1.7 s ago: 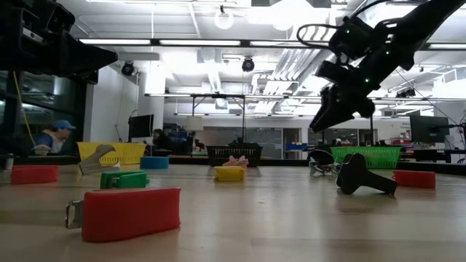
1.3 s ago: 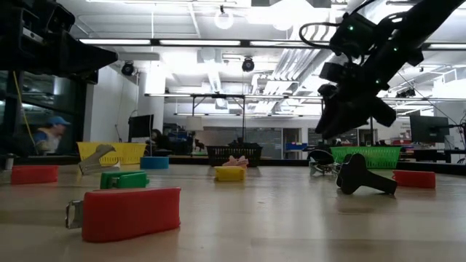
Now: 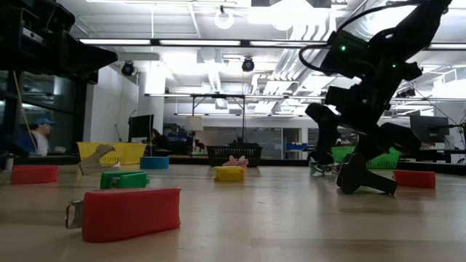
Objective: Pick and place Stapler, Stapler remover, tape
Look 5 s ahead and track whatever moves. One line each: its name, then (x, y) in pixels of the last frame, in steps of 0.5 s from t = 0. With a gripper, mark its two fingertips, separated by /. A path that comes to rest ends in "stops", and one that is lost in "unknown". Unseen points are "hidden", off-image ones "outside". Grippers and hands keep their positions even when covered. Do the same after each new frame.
pale teal staple remover: (322, 167) (318, 167) (305, 159) (284, 154) (262, 150) (240, 146) (236, 146) stops
robot's right gripper: (341, 176)/(317, 163) (330, 177)/(312, 167) (314, 168)/(309, 165) (267, 121)/(268, 120) (239, 124)/(241, 123) (241, 139)/(244, 138) (246, 147)/(251, 146) (244, 147)/(253, 146) (235, 131)/(245, 132) (225, 136)/(238, 136) (227, 149)/(242, 148)

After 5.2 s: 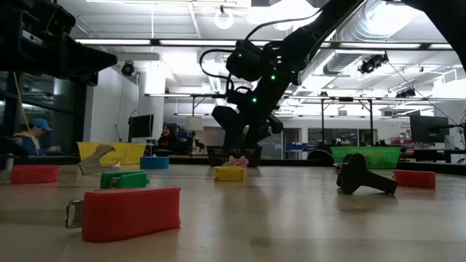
pink staple remover: (236, 164) (236, 164) (236, 164) (238, 164) (240, 158) (244, 133) (249, 135) (245, 136) (243, 140) stops
robot's right gripper: (226, 149)/(241, 149) (224, 152)/(245, 152) (227, 168)/(247, 164) (233, 168)/(245, 164) (235, 160)/(239, 159) (238, 136)/(243, 136) (244, 138)/(248, 138) (241, 134)/(244, 135) (239, 134)/(245, 135) (234, 111)/(242, 116) (255, 112)/(261, 115)

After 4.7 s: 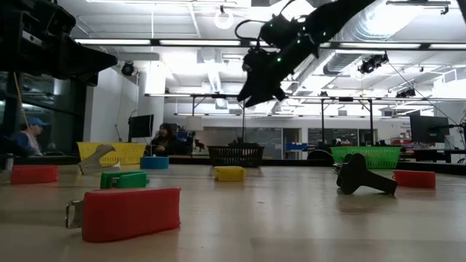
black staple remover: (363, 176) (363, 176) (363, 176) (363, 176) (363, 176) (363, 176) (363, 176) (363, 176) (359, 176) (335, 173) (310, 166)
robot's right gripper: (238, 101)/(245, 106) (262, 123)/(265, 123) (286, 145)/(287, 144) (306, 144)/(303, 144) (350, 155)/(341, 153) (383, 150)/(368, 149) (401, 157)/(383, 156) (404, 190)/(384, 182) (371, 196)/(356, 186) (345, 192)/(338, 186) (279, 169)/(277, 166)

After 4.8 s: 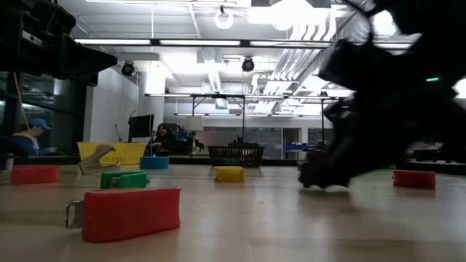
black staple remover: (321, 172) (293, 158) (265, 145) (237, 131) (239, 145) (239, 149) stops
robot's right gripper: (315, 183)/(311, 179) (248, 147)/(249, 144) (233, 129)/(235, 128) (233, 135)/(237, 134) (238, 147)/(242, 147) (235, 147)/(245, 147) (243, 141)/(252, 140) (270, 140)/(277, 136) (315, 144)/(319, 142) (368, 163)/(365, 162) (420, 167)/(409, 167)

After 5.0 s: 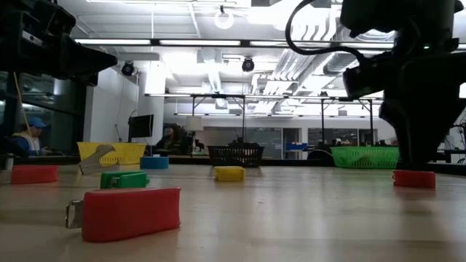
red tape measure: (414, 179) (414, 179) (413, 179) (412, 179) (411, 179) (411, 179) (410, 179) (386, 173) (350, 164) (312, 153) (262, 111)
robot's left gripper: (114, 65)/(114, 65) (114, 65)/(114, 65) (114, 65)/(114, 65) (114, 65)/(114, 65) (114, 65)/(114, 65) (114, 65)/(114, 65) (114, 65)/(114, 65) (114, 65)/(114, 65) (114, 65)/(114, 65) (114, 65)/(114, 65) (121, 58)/(121, 58)
robot's right gripper: (420, 167)/(409, 167) (432, 168)/(422, 167) (432, 174)/(424, 169) (428, 179)/(420, 173) (425, 189)/(416, 181) (430, 189)/(424, 185) (421, 186)/(419, 185) (392, 180)/(389, 178) (355, 170)/(352, 168) (317, 159)/(314, 156) (270, 133)/(268, 131)

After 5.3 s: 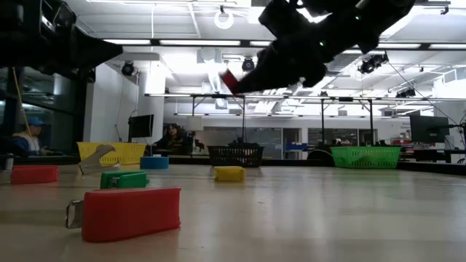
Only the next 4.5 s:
red tape measure: (231, 82) (217, 48) (196, 35) (186, 37) (176, 40) (172, 39) stops
robot's left gripper: (121, 54)/(121, 54) (126, 52)/(125, 51) (138, 51)/(136, 38) (162, 48)/(160, 36) (166, 42)/(162, 29) (166, 40)/(162, 28) (172, 33)/(168, 21) (186, 43)/(185, 32) (186, 41)/(186, 36) (186, 43)/(186, 39)
robot's right gripper: (233, 92)/(232, 92) (217, 57)/(216, 57) (194, 41)/(194, 42) (168, 38)/(169, 39) (172, 48)/(173, 49) (172, 41)/(173, 41) (170, 44)/(171, 45) (170, 46)/(171, 47) stops

